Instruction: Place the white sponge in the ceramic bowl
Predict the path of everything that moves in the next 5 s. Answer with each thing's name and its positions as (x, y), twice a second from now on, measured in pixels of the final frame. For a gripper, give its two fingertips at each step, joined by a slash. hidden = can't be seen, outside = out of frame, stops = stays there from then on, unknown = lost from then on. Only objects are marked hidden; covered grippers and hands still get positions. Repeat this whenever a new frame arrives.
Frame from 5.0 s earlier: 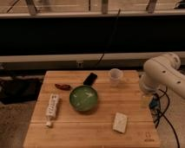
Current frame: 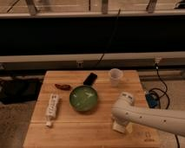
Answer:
white sponge: (120, 123) (118, 120) (115, 118) (112, 115) (109, 113) (107, 111) (104, 108) (101, 106) (99, 103) (96, 101) (93, 98)
robot's right gripper: (128, 133)/(112, 119) (126, 133)/(112, 121) (122, 130)/(116, 126) (120, 128)/(118, 127) (120, 126)/(118, 124) (119, 122)/(118, 121) (118, 118)/(116, 117) (114, 114)/(112, 112) (108, 109)/(107, 108) (102, 105)/(100, 104) (96, 102)/(95, 102)

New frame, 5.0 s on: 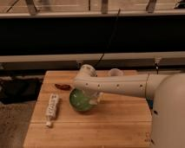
robot's right gripper: (96, 102)/(95, 102) (93, 102)/(92, 101) stops

